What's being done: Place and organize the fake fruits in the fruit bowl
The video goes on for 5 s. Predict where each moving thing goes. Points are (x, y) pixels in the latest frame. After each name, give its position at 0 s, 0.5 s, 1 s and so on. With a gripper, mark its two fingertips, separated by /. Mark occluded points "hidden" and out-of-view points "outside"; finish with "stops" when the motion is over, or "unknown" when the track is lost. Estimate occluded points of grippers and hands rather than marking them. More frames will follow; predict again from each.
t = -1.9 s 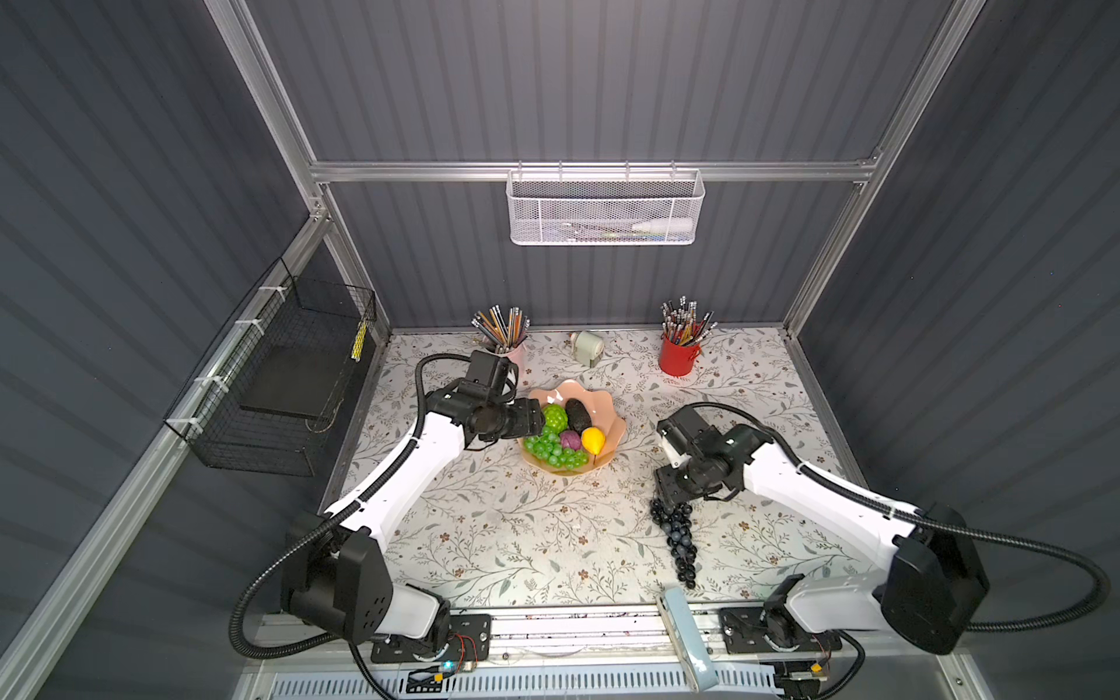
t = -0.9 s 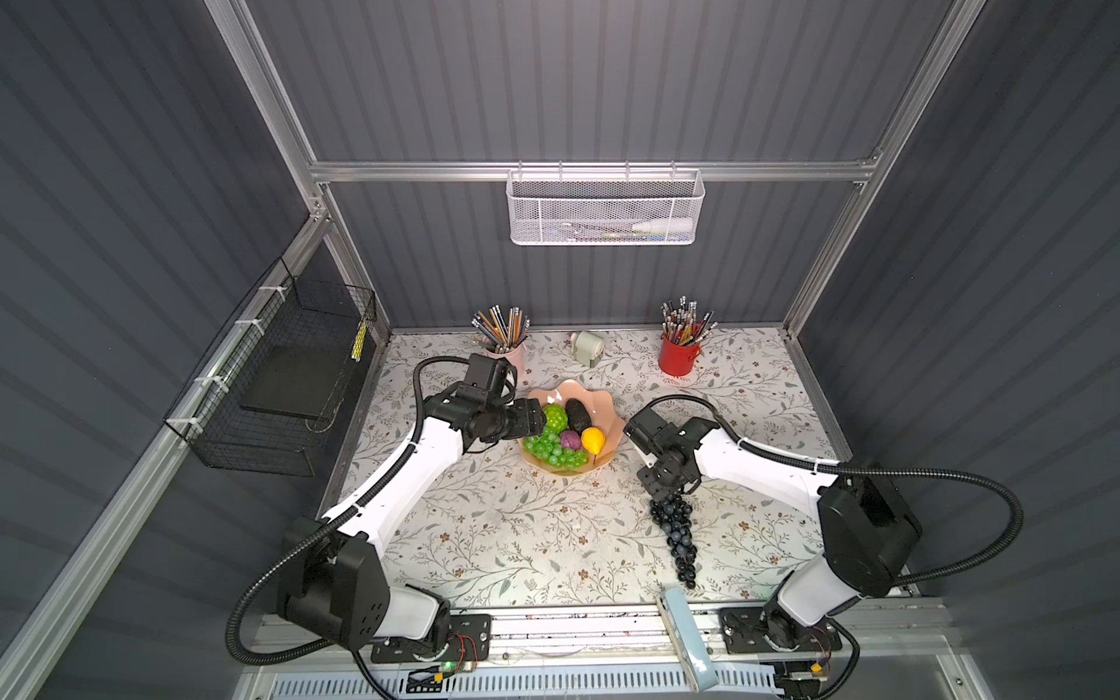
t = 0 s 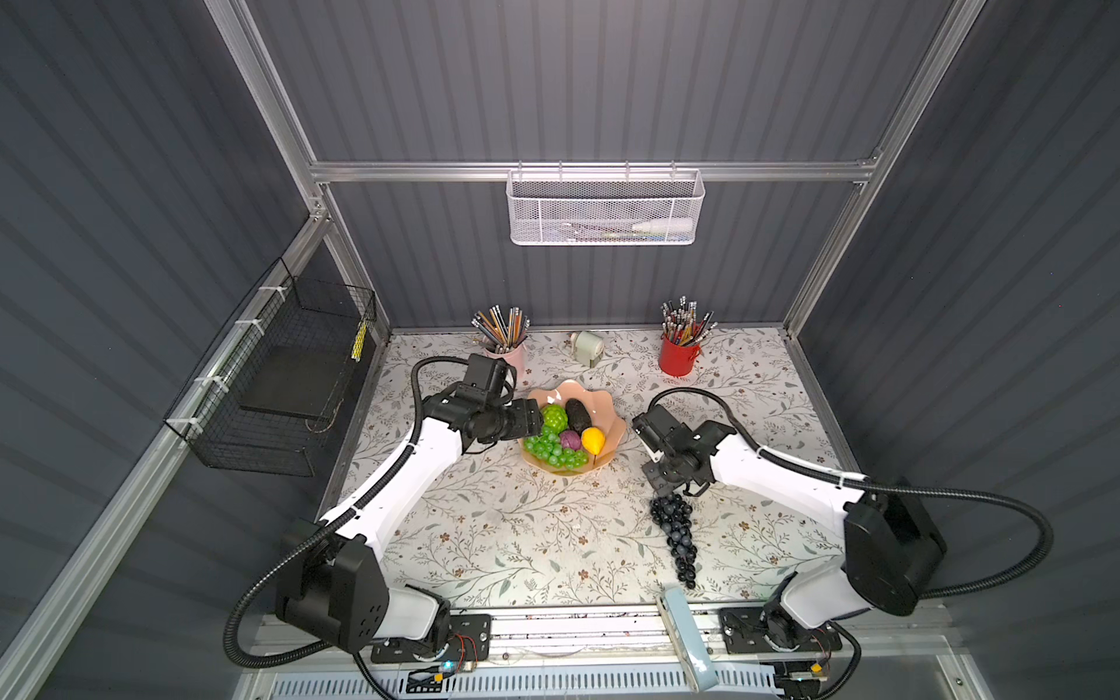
bunch of dark grapes: (675, 532) (675, 532) (675, 533) (675, 532) (675, 530) (670, 519) (650, 441) (640, 469) (639, 481) stops
robot's right gripper: (664, 473)/(664, 472) (658, 472)/(668, 466) (659, 493)/(671, 484) (654, 487)/(667, 477) (658, 473)/(660, 472) (664, 458)/(665, 458) (665, 415)/(666, 414) (648, 381)/(649, 381) (648, 471)/(661, 466) (638, 528)/(655, 526) (634, 521)/(650, 520)

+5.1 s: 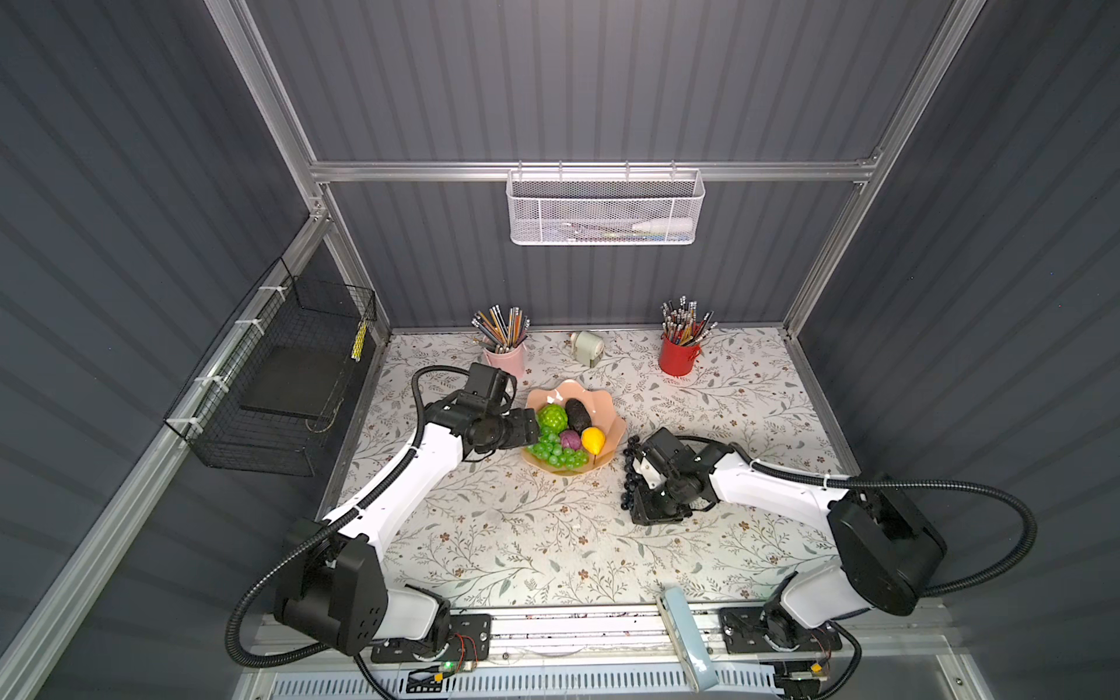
bunch of dark grapes: (637, 480) (639, 476) (647, 466) (631, 426) (610, 433) (598, 438) (600, 440) (607, 436) (607, 429) (606, 419) (603, 416)
robot's right gripper: (633, 521)/(648, 520) (639, 514)/(642, 514) (647, 465)/(649, 465) (635, 427)/(637, 426) (606, 429)/(607, 429) (590, 438)/(591, 438) (607, 433)/(609, 433) (605, 423)/(606, 422) (603, 411)/(604, 410) (596, 405)/(597, 404) (590, 405)/(591, 404)

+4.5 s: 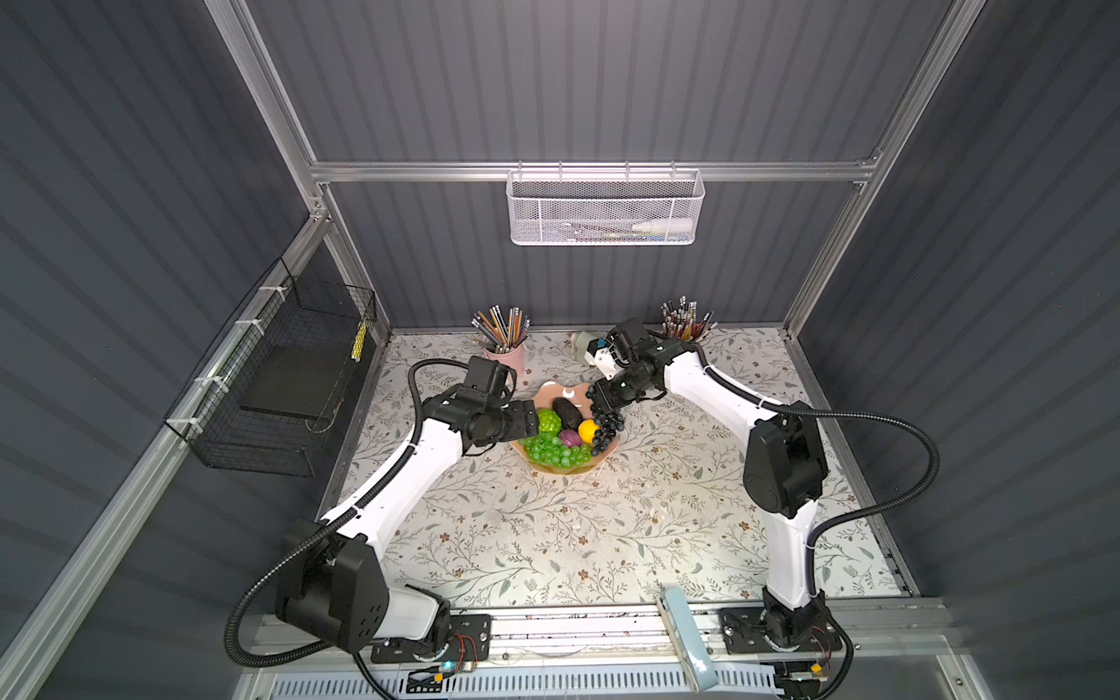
robot's left gripper: (501, 429)/(537, 421) (486, 445)/(515, 434) (494, 460)/(519, 447) (495, 460)/(521, 446) (498, 465)/(521, 452) (504, 462)/(520, 452) (513, 460)/(519, 456) (511, 455)/(521, 450) (513, 443)/(516, 441) (514, 433)/(518, 431) (509, 431)/(526, 423)
robot's right gripper: (596, 405)/(597, 404) (589, 405)/(590, 405) (582, 410)/(582, 409) (568, 416)/(577, 409) (579, 392)/(595, 381) (617, 392)/(627, 388) (615, 403)/(625, 399) (617, 409)/(627, 405) (610, 418)/(620, 414) (602, 430)/(610, 427) (604, 427)/(616, 422)

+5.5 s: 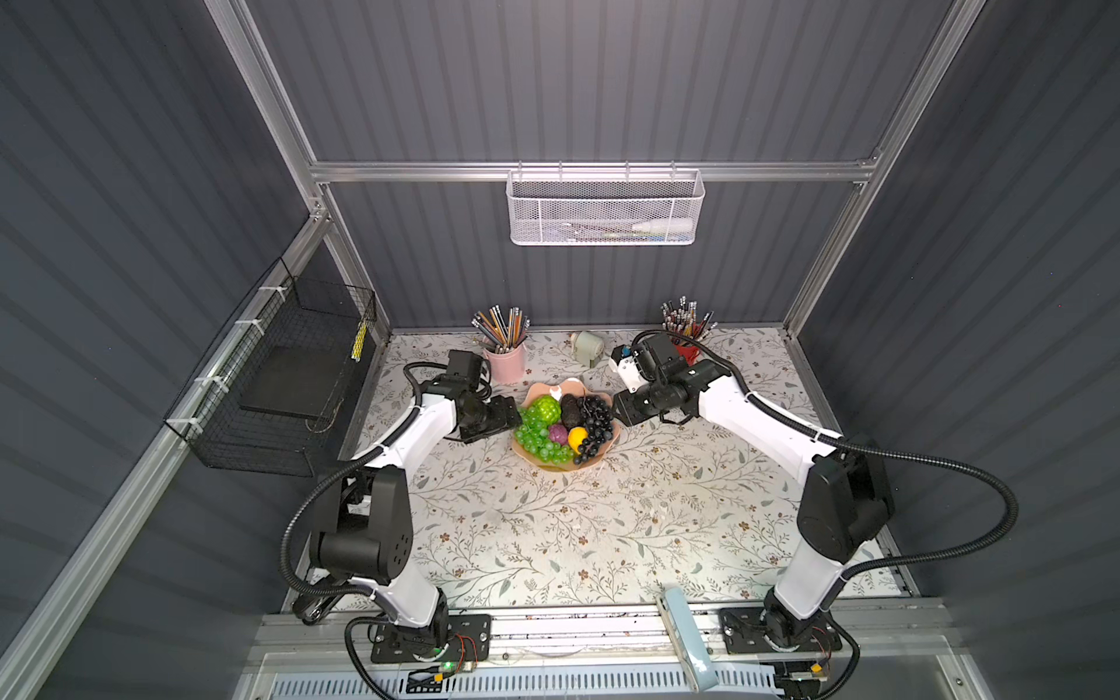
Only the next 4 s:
robot's left gripper: (490, 432)/(521, 421) (484, 431)/(516, 420) (484, 442)/(515, 431) (484, 444)/(515, 433) (474, 441)/(514, 427) (451, 401)/(495, 393) (430, 452)/(474, 449) (432, 432)/(473, 428) (429, 429)/(470, 424)
robot's right gripper: (612, 414)/(627, 407) (623, 408)/(638, 403) (612, 406)/(626, 402) (603, 410)/(616, 406) (610, 400)/(631, 390) (656, 363)/(700, 348) (738, 419)/(783, 424) (729, 419)/(770, 425) (727, 415)/(767, 418)

